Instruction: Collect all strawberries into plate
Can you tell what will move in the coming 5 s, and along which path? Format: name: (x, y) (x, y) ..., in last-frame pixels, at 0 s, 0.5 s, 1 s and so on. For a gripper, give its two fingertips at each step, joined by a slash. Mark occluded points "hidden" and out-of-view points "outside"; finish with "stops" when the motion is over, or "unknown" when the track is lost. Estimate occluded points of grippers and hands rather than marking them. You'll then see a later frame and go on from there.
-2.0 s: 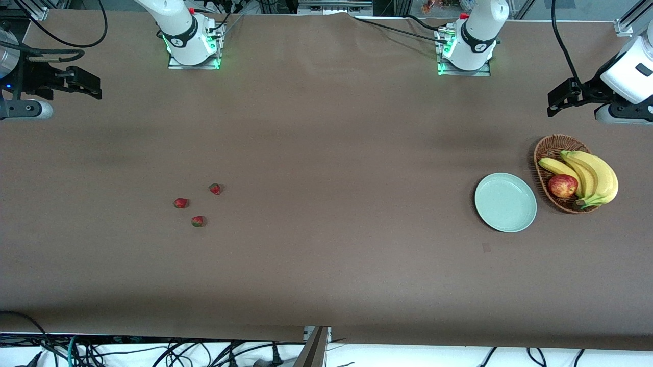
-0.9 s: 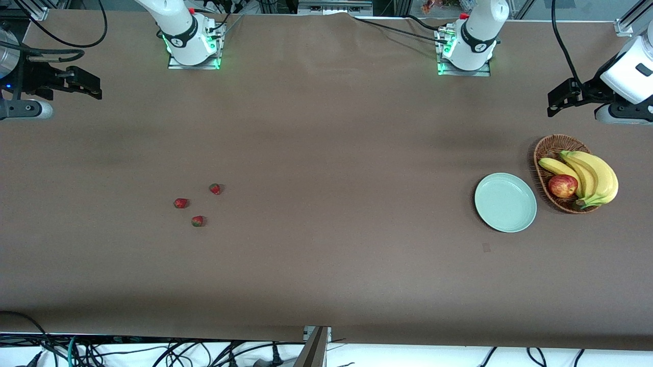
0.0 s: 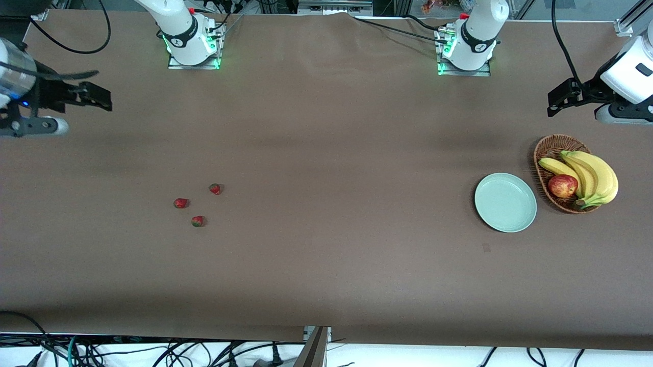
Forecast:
robot's left gripper: (550, 113)/(593, 115) (550, 113)/(593, 115) (550, 112)/(593, 114) (550, 112)/(593, 114) (550, 112)/(593, 114) (550, 112)/(593, 114) (550, 112)/(593, 114) (550, 112)/(593, 114) (550, 112)/(593, 114) (546, 113)/(588, 115) (537, 113)/(577, 115)
robot's right gripper: (68, 110)/(110, 108) (140, 169)/(173, 164) (191, 199)/(220, 194) (198, 202)/(224, 196) (201, 196)/(225, 190) (210, 194)/(218, 191) (223, 197)/(231, 195) (296, 192)/(304, 193) (352, 183)/(360, 184) (367, 179)/(377, 181) (333, 196)/(360, 200)

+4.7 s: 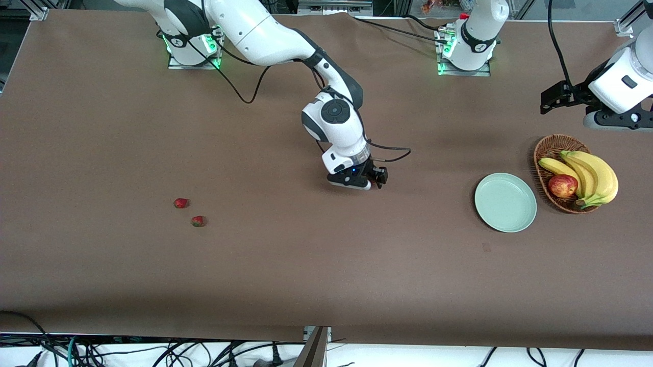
red strawberry: (198, 221) (198, 221) hidden hidden hidden hidden hidden hidden hidden (397, 170) (397, 160)
robot's left gripper: (543, 110)/(584, 112) (516, 117)/(551, 121) (430, 167)/(461, 168) (367, 175)/(395, 172) (358, 180)/(383, 176) (365, 178)/(382, 176) (375, 179)/(384, 177) (443, 181)/(453, 182) (496, 186)/(506, 189) (501, 190)/(510, 194) (493, 185)/(517, 195)
robot's right gripper: (362, 183)/(379, 186) (297, 207)/(326, 209) (228, 221)/(257, 218) (185, 224)/(213, 219) (184, 223)/(210, 218) (195, 220)/(204, 218) (215, 213)/(223, 212) (282, 205)/(291, 206) (367, 191)/(375, 194) (366, 191)/(388, 198) (295, 203)/(323, 209)

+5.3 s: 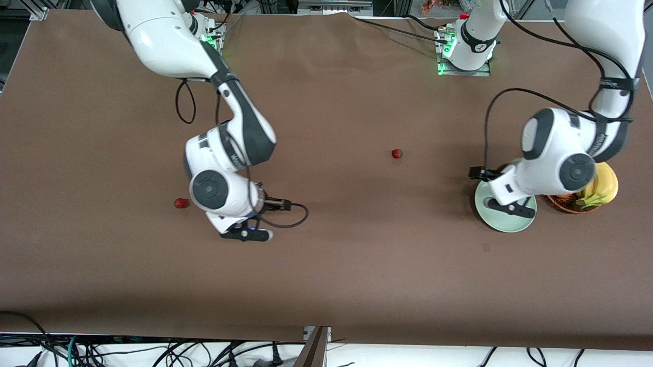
red strawberry: (397, 154) (397, 154) hidden hidden hidden hidden hidden hidden (488, 210) hidden hidden
red strawberry: (181, 203) hidden hidden hidden (183, 205) (197, 205) (288, 199) (369, 192) (403, 222) (406, 232) (409, 242)
robot's left gripper: (473, 176)/(501, 183) (405, 161)/(432, 159) (381, 150)/(405, 145) (383, 156)/(406, 151) (390, 156)/(399, 154) (421, 164)/(431, 162) (480, 180)/(491, 182) (489, 200)/(497, 204) (484, 202)/(501, 212) (468, 203)/(495, 217) (431, 232)/(457, 247)
robot's right gripper: (254, 205)/(283, 207) (192, 209)/(221, 206) (172, 211)/(199, 206) (168, 203)/(194, 197) (173, 202)/(188, 198) (183, 203)/(193, 200) (288, 195)/(298, 196) (367, 187)/(377, 189) (354, 191)/(378, 197) (293, 202)/(321, 204) (221, 209)/(253, 204)

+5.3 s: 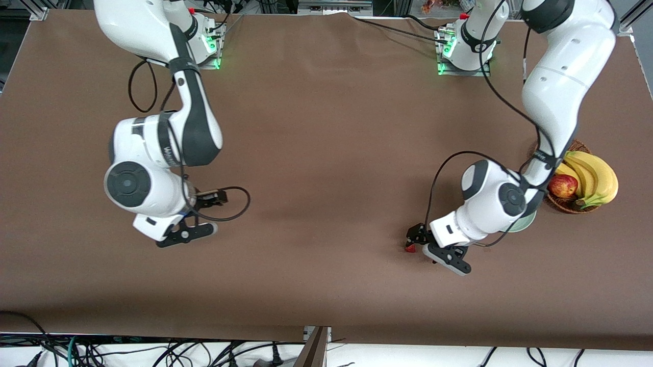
red strawberry: (410, 248) hidden hidden hidden hidden (515, 215) (518, 213) stops
robot's left gripper: (409, 243)/(434, 258) (394, 239)/(417, 254) (405, 246)/(418, 254) (423, 240)/(434, 246) (479, 214)/(490, 220) (513, 207)/(525, 214) (516, 199)/(541, 215) (538, 166)/(575, 176) (575, 137)/(622, 144) (550, 138)/(592, 137) (549, 137)/(591, 136)
robot's right gripper: (187, 211)/(220, 203) (146, 205)/(178, 198) (110, 165)/(145, 160) (71, 109)/(112, 103) (56, 96)/(100, 91) (59, 91)/(103, 88) (62, 93)/(105, 91) (58, 95)/(102, 94) stops

